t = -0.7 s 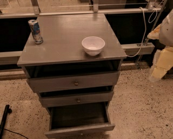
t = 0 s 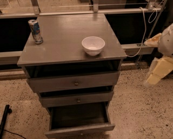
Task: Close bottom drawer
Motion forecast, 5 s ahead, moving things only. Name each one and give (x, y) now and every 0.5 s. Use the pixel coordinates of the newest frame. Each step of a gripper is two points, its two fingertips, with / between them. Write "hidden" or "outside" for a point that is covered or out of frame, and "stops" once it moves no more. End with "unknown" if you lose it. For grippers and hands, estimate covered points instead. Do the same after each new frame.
robot gripper: (144, 43)/(145, 86) (131, 70)/(130, 109) (124, 89)/(121, 125) (120, 99)/(116, 134) (110, 105)/(108, 137) (102, 108)/(100, 138) (106, 104)/(102, 133) (99, 106)/(98, 135) (94, 110)/(95, 137) (92, 114)/(94, 138) (95, 124)/(97, 138)

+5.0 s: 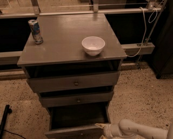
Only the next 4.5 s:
grey wooden drawer: (79, 120) (79, 120) (79, 120) (79, 120) (79, 119) (79, 116) (79, 112) (79, 110) (79, 108) (78, 107)
robot gripper: (95, 124)/(97, 138) (98, 134)/(98, 138) (98, 136)/(98, 138) (96, 135)/(96, 137) (93, 132)/(93, 134) (90, 128)/(90, 129) (87, 123)/(87, 125) (87, 119)/(87, 121) (87, 115)/(88, 116) (88, 113)/(88, 115)

